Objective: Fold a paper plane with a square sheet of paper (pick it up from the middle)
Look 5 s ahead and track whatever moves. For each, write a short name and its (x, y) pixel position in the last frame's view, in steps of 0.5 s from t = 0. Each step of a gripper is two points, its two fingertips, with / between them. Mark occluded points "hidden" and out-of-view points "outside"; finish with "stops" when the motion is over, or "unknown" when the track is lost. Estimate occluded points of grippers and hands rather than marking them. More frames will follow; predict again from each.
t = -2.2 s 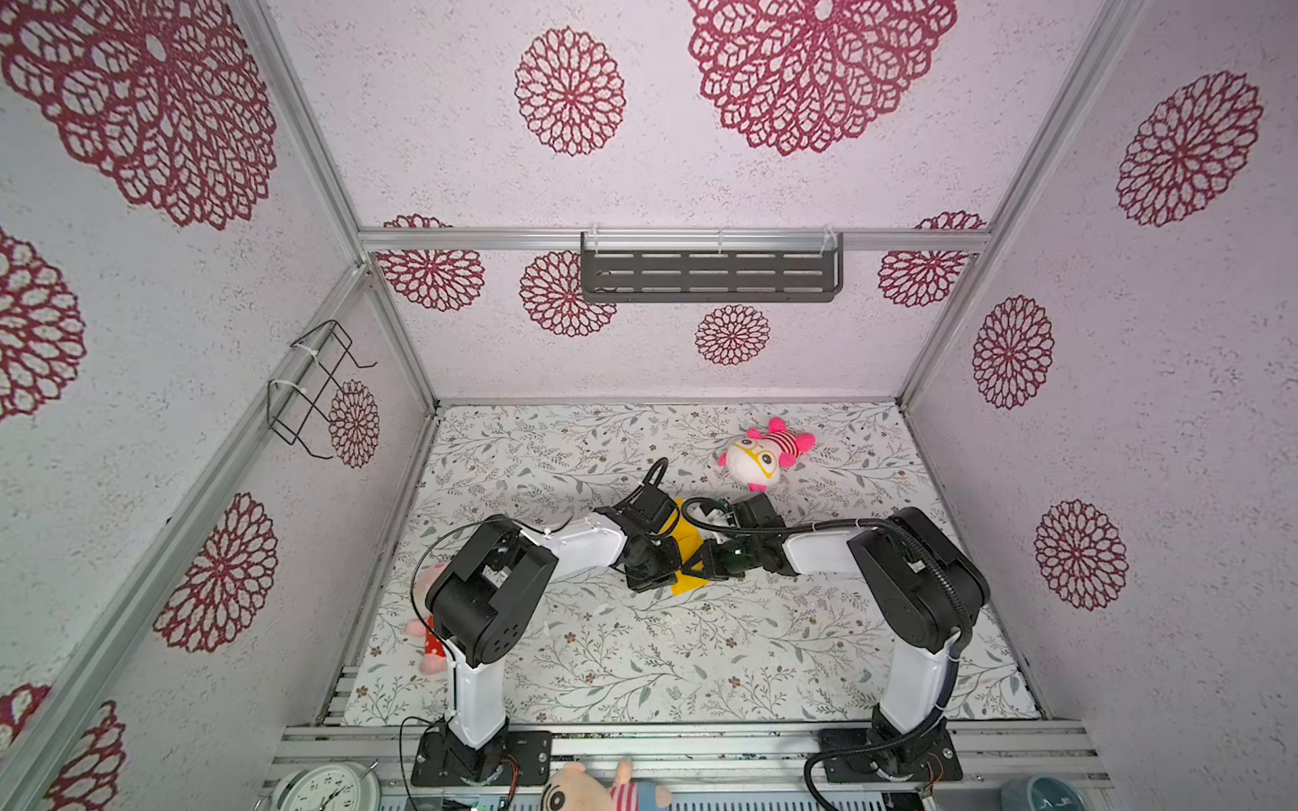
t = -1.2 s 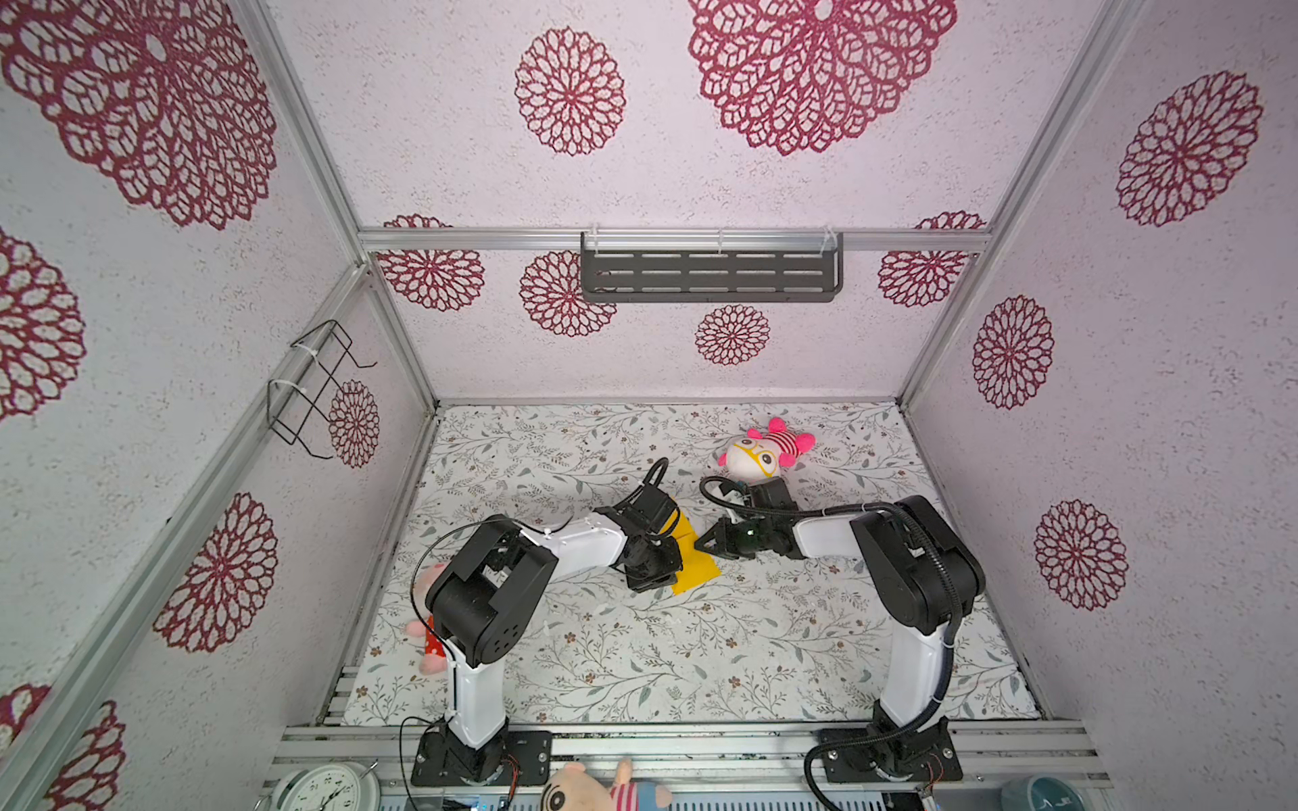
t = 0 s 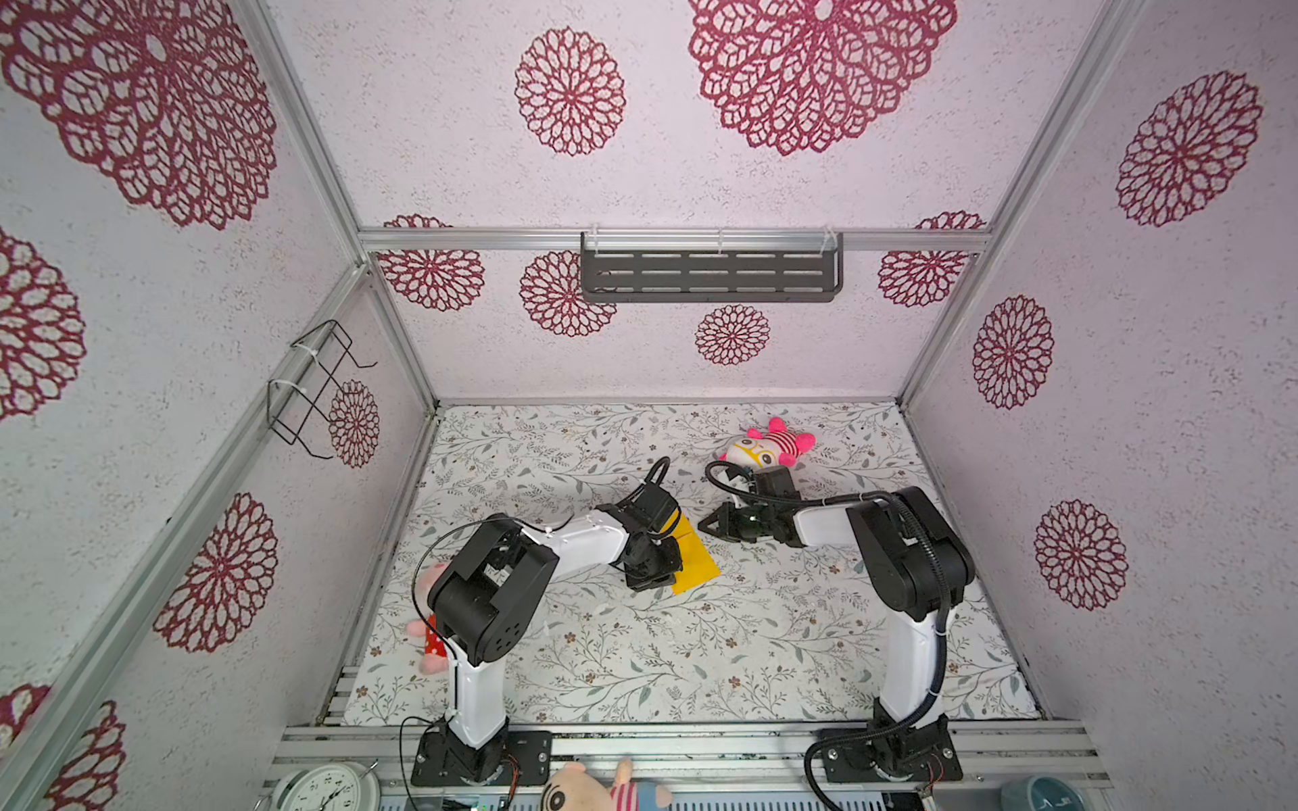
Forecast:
robot's left gripper: (674, 581)/(674, 581) (674, 581)/(674, 581) (673, 581)/(674, 581) (674, 581)/(674, 581) (673, 566)/(679, 564) (658, 566)/(661, 565) (658, 567)/(658, 567) (657, 568)/(657, 568) (651, 574)/(653, 574) (644, 581)/(644, 581) (633, 587)/(634, 587)
robot's right gripper: (700, 526)/(700, 527) (684, 545)/(685, 545) (692, 527)/(692, 527) (705, 533)/(709, 534) (701, 568)/(706, 570) (688, 571)/(693, 573) (674, 547)/(674, 547) stops

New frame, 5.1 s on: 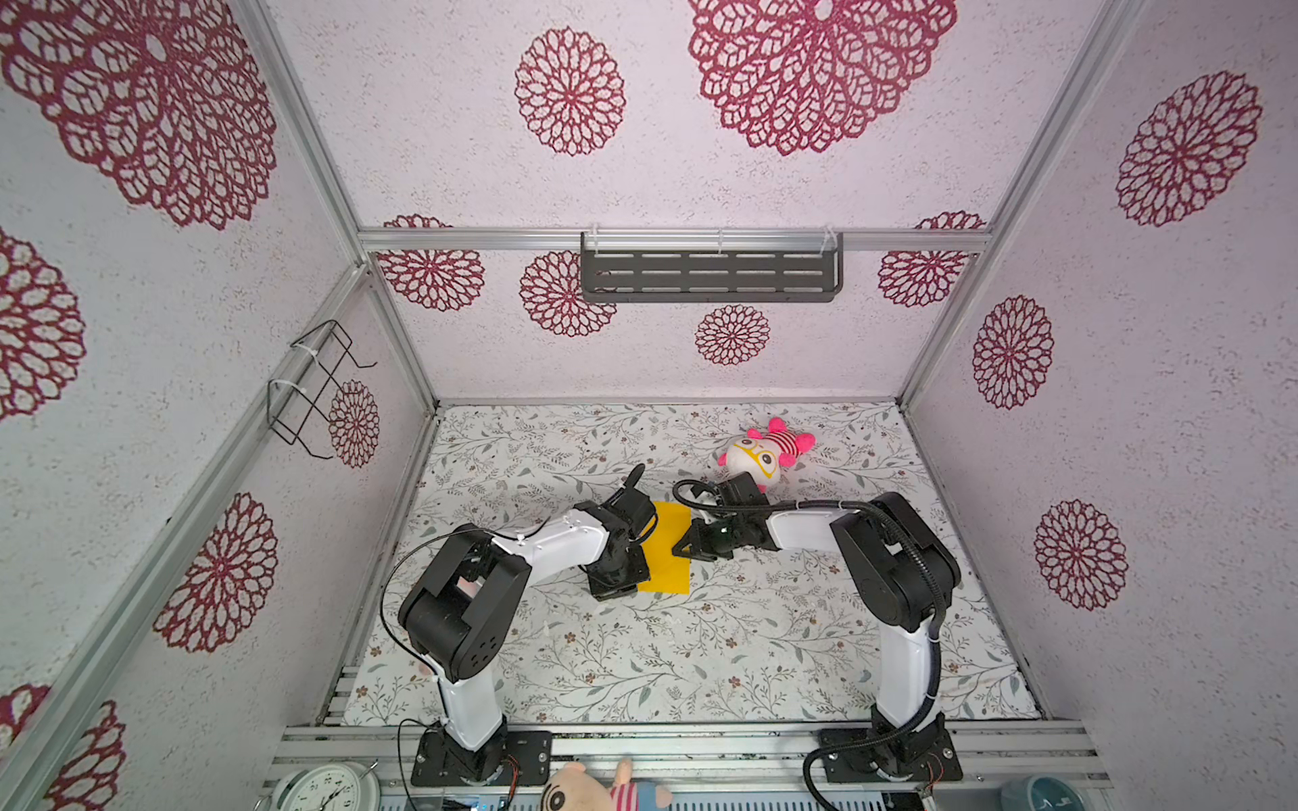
robot's left gripper: (628, 591)/(629, 591) (652, 561)/(652, 561) (646, 572)/(646, 571) (645, 571)/(645, 571) (645, 571)/(645, 571) (648, 571)/(648, 571) (648, 543)/(658, 539) (637, 551)/(649, 546) stops
robot's right gripper: (675, 552)/(676, 552) (676, 550)/(676, 550) (673, 551)/(674, 551) (674, 553)/(674, 553) (684, 545)/(685, 545) (700, 534)/(707, 535) (690, 535)/(705, 543) (675, 539)/(689, 550) (672, 542)/(684, 554) (667, 541)/(675, 551) (663, 540)/(670, 549)

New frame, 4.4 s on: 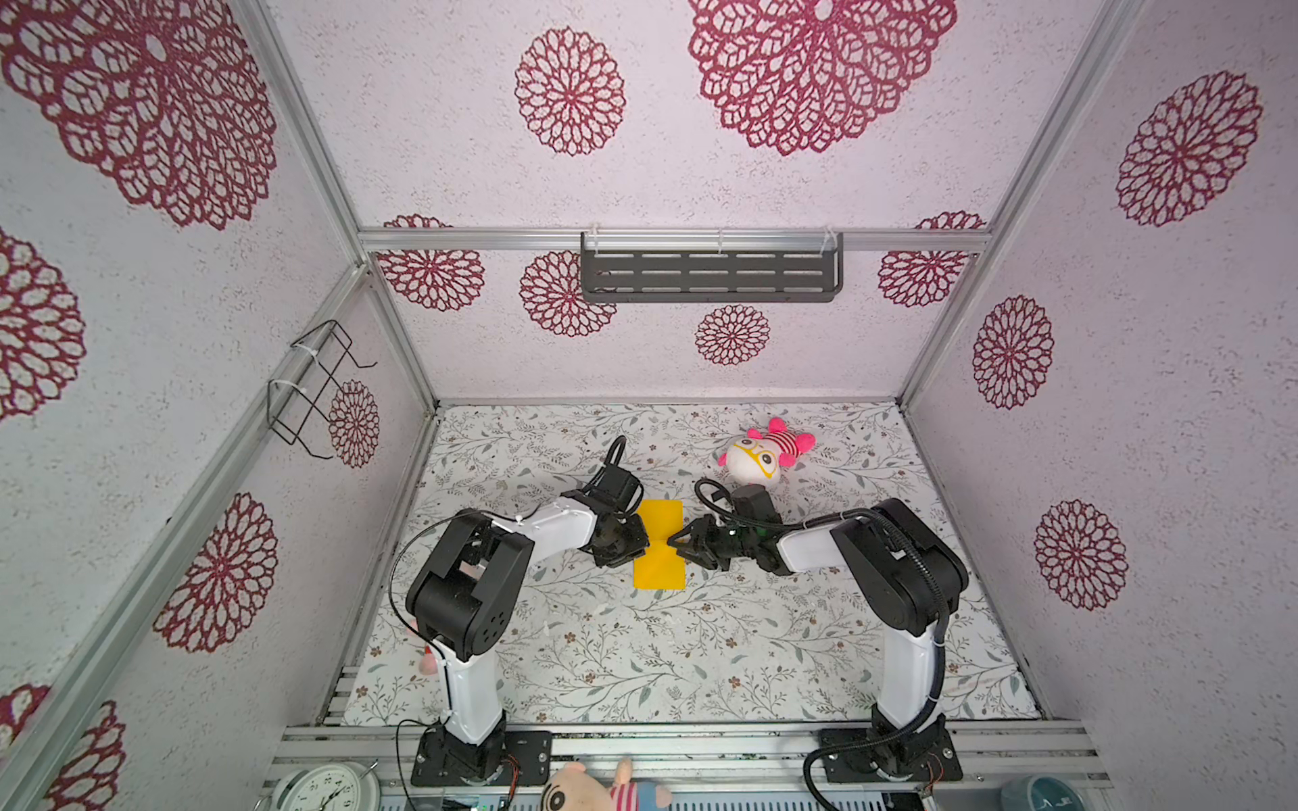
yellow paper sheet: (659, 545) (661, 541) (663, 538) (655, 519) (657, 499) (657, 504) (633, 502) (610, 500) (596, 515) (590, 541) (590, 541)
robot's left gripper: (633, 556)/(643, 552) (637, 555)/(641, 552) (636, 554)/(641, 551) (627, 551)/(650, 528) (644, 530)/(658, 510) (645, 513)/(651, 505) (647, 515)/(649, 512) (634, 522)/(634, 521) (569, 519)/(569, 519) (603, 533)/(635, 536) (525, 522)/(572, 501)
robot's right gripper: (668, 542)/(676, 551) (665, 540)/(673, 550) (659, 545)/(661, 547) (656, 519)/(656, 519) (658, 506)/(659, 507) (660, 506)/(661, 507) (662, 507)/(663, 510) (693, 494)/(711, 504) (747, 496)/(782, 505) (747, 507)/(783, 517) (640, 536)/(659, 537)

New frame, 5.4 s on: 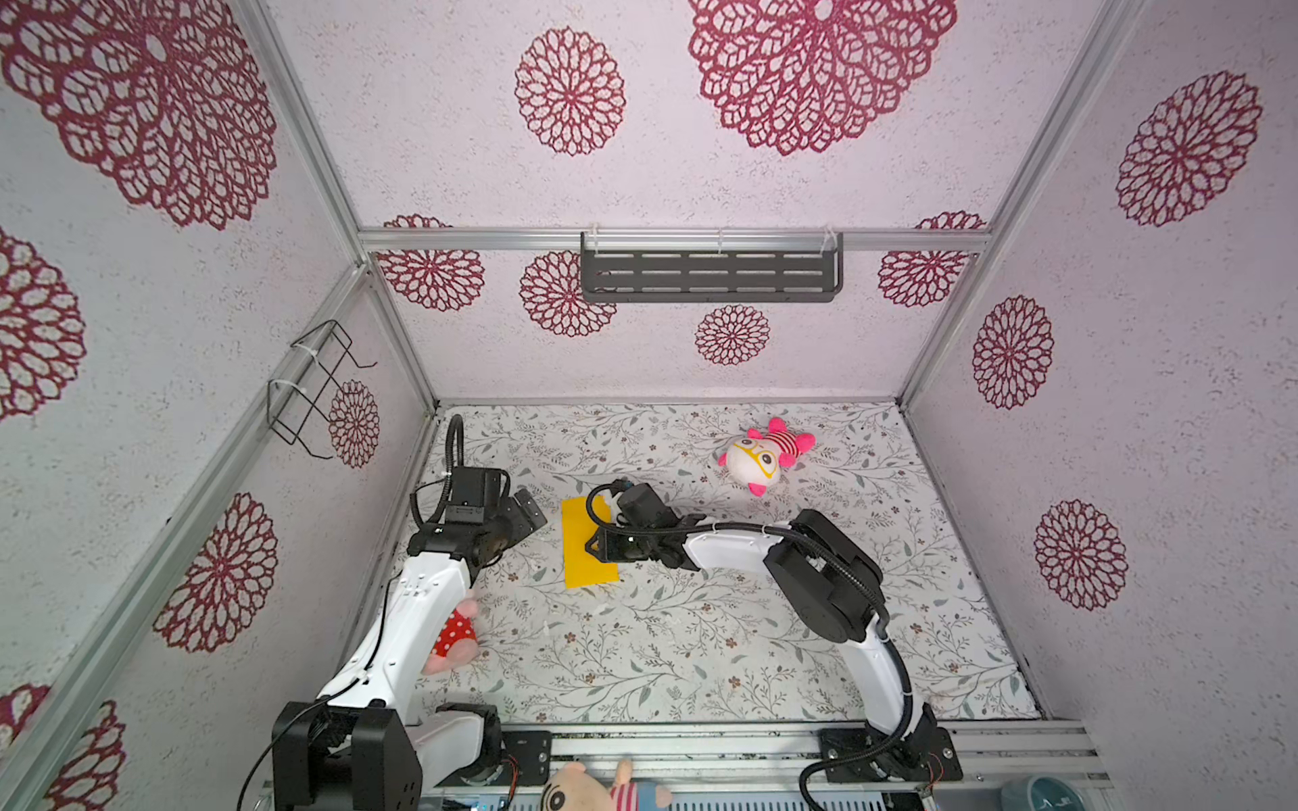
yellow paper sheet: (590, 541) (636, 553) (675, 557) (675, 556) (675, 556) (675, 556) (671, 549) (667, 547) (665, 548) (655, 550) (651, 556)
robot's left gripper: (492, 540)/(534, 510) (515, 534)/(553, 504) (578, 538)/(611, 512) (613, 565)/(642, 538) (648, 581)/(667, 559) (665, 577)/(673, 566) (668, 562)/(669, 561) (664, 559)/(664, 558) (663, 561)/(665, 557) (622, 537)/(638, 522) (640, 541)/(647, 537)
robot's right gripper: (587, 545)/(598, 545) (628, 557)/(640, 559) (681, 554)/(694, 556) (684, 546)/(693, 548) (685, 547)/(694, 549) (697, 538)/(718, 541) (697, 563)/(717, 544) (681, 599)/(692, 568) (678, 583)/(680, 577) (667, 583)/(667, 582) (654, 597)/(654, 597)

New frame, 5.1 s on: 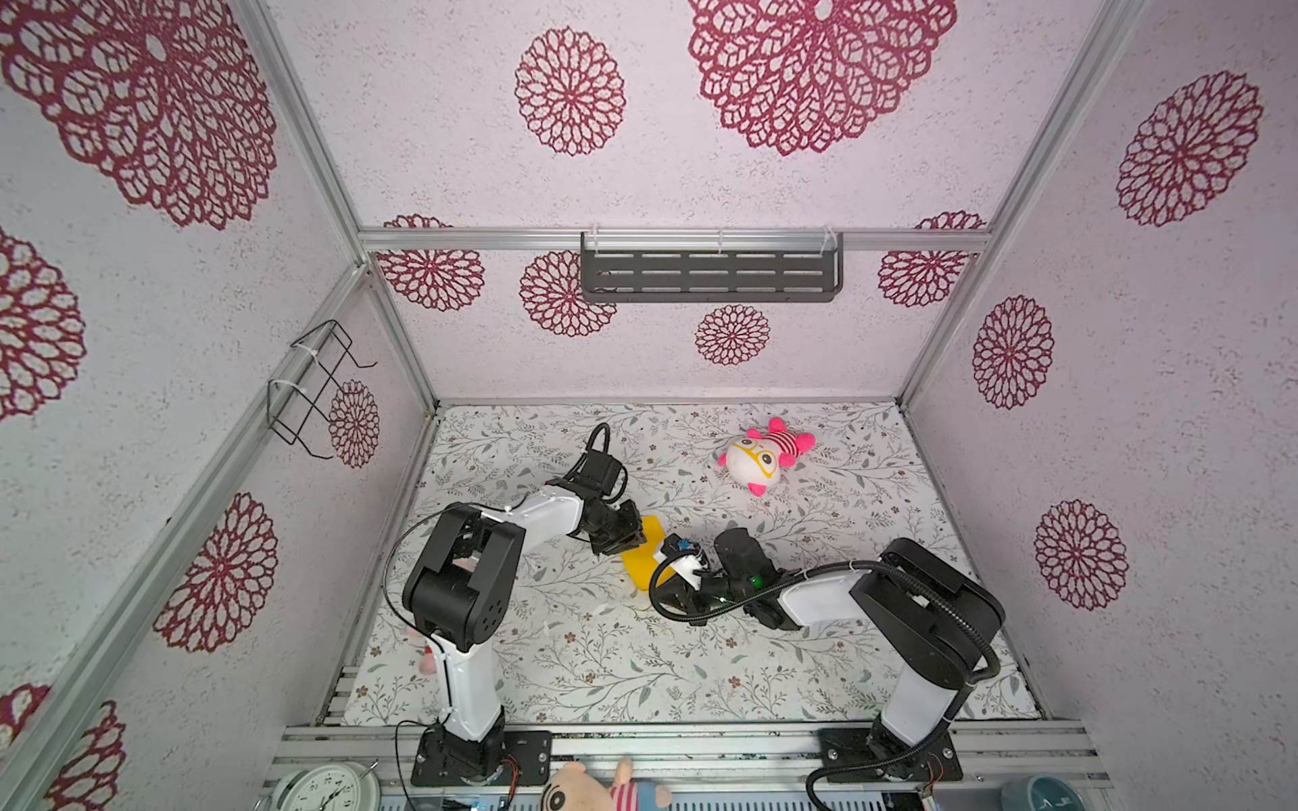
robot's left gripper: (640, 544)/(646, 540) (640, 547)/(641, 547) (640, 547)/(640, 547) (640, 547)/(640, 547) (640, 547)/(641, 547) (640, 547)/(641, 547) (641, 546)/(641, 546) (631, 523)/(636, 520) (636, 555)/(640, 551) (645, 563)/(646, 562) (642, 567)/(643, 566)
robot's right gripper: (652, 597)/(652, 596) (648, 580)/(648, 579) (653, 564)/(654, 564) stops

